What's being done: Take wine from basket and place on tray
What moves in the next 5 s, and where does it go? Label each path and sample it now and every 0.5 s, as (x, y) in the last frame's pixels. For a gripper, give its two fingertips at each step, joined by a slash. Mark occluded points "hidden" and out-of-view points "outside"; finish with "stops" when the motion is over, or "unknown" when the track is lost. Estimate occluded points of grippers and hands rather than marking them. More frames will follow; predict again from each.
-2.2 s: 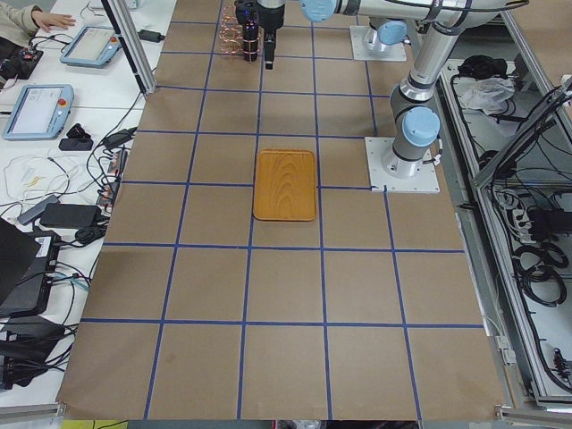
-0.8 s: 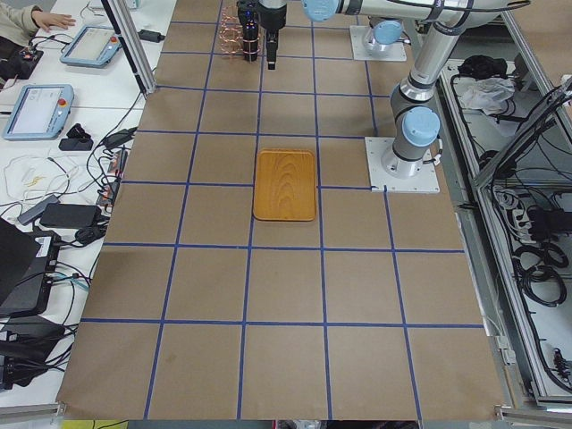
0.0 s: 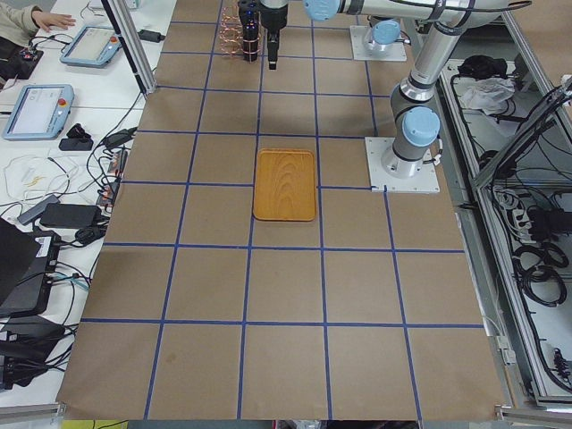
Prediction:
dark wine bottle: (251, 25) hidden hidden hidden hidden hidden (278, 47) (279, 55) (281, 64) (283, 73) (284, 76)
robot's right gripper: outside outside (251, 1)/outside outside outside outside (278, 8)/(280, 4) (281, 47)/(284, 43) (293, 53)/(296, 49) (286, 53)/(289, 49) (284, 55)/(287, 50)

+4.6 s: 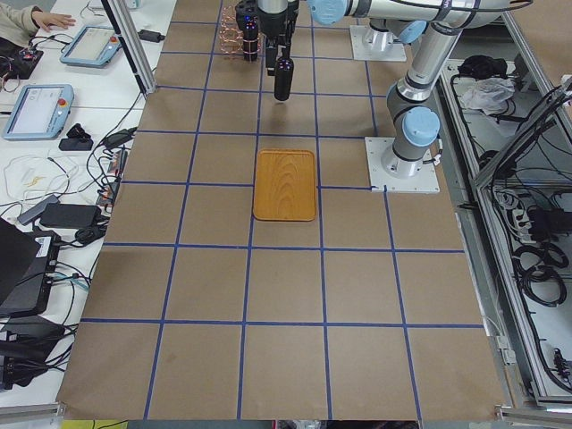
robot's left gripper: (272, 75)/(273, 57) (271, 75)/(273, 57) (272, 75)/(273, 56) (274, 72)/(275, 54) (277, 73)/(278, 54) (287, 55)/(289, 39) (287, 51)/(290, 35) (288, 58)/(291, 43) (288, 62)/(290, 49) (287, 65)/(289, 53) (285, 66)/(287, 55)
robot's right gripper: (284, 53)/(287, 49) (284, 56)/(287, 51) (284, 57)/(289, 50) (280, 52)/(287, 41) (272, 18)/(276, 6) outside stops

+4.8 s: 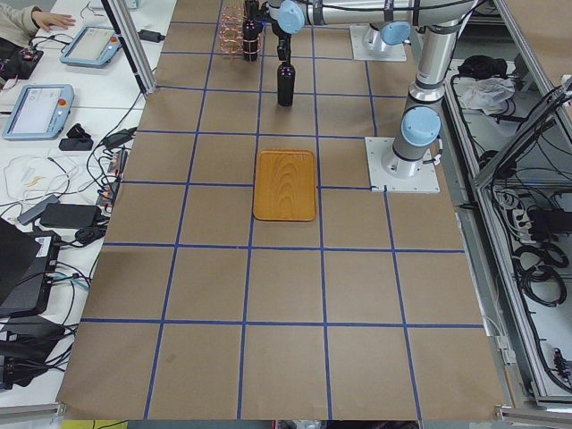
dark wine bottle: (286, 80) (287, 80) (287, 80) (285, 77) (283, 89) (279, 110) (277, 131) (281, 149) (284, 164) stops
robot's left gripper: (286, 66)/(288, 54) (285, 65)/(287, 58) (287, 65)/(289, 59) (285, 64)/(287, 58) (279, 66)/(281, 61) (269, 87)/(272, 82) (275, 119)/(279, 113) (282, 143)/(285, 136) (281, 149)/(284, 142) (282, 150)/(285, 143) (279, 148)/(286, 129)

